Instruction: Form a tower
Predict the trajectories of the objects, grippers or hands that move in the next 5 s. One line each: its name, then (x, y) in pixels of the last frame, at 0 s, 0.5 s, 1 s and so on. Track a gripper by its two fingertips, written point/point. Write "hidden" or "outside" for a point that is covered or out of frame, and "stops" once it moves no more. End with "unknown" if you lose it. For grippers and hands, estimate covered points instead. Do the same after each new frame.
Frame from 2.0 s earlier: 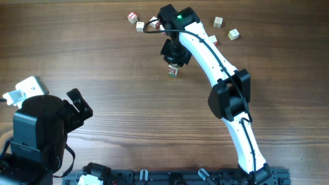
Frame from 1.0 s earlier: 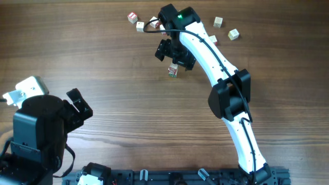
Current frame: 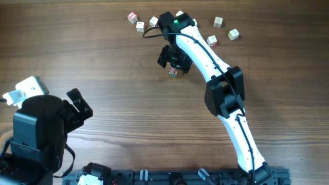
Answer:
robot's right gripper: (166, 67)/(183, 73) (164, 66)/(183, 72) (169, 72)/(180, 75) (171, 73)/(177, 73) (173, 73)/(179, 73) (171, 72)/(181, 73) (173, 73)/(179, 73) (172, 71)/(178, 71) (168, 73)/(174, 73) (168, 72)/(174, 73) (166, 72)/(176, 72)

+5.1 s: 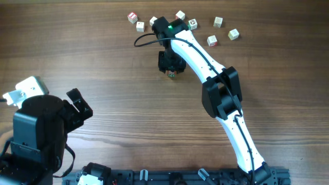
robot's right gripper: (166, 72)/(177, 72) (162, 72)/(182, 73) (176, 37)/(205, 43) (225, 41)/(262, 48) (264, 59)/(304, 63) (258, 50)/(299, 56) outside (300, 94)/outside (266, 86)/(285, 90) (254, 90)/(274, 97) (254, 90)/(274, 97)

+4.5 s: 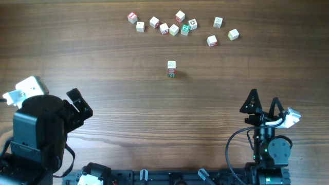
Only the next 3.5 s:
robot's left gripper: (42, 110)/(77, 92) (42, 110)/(77, 92) (34, 124)/(69, 104) (79, 95)/(104, 90) (79, 102)/(105, 96) stops
robot's right gripper: (254, 90)/(274, 97) (254, 90)/(274, 97) (254, 90)/(274, 97) (254, 90)/(274, 97) (254, 90)/(274, 97) (250, 91)/(272, 97) (238, 94)/(266, 93) (238, 94)/(265, 93)

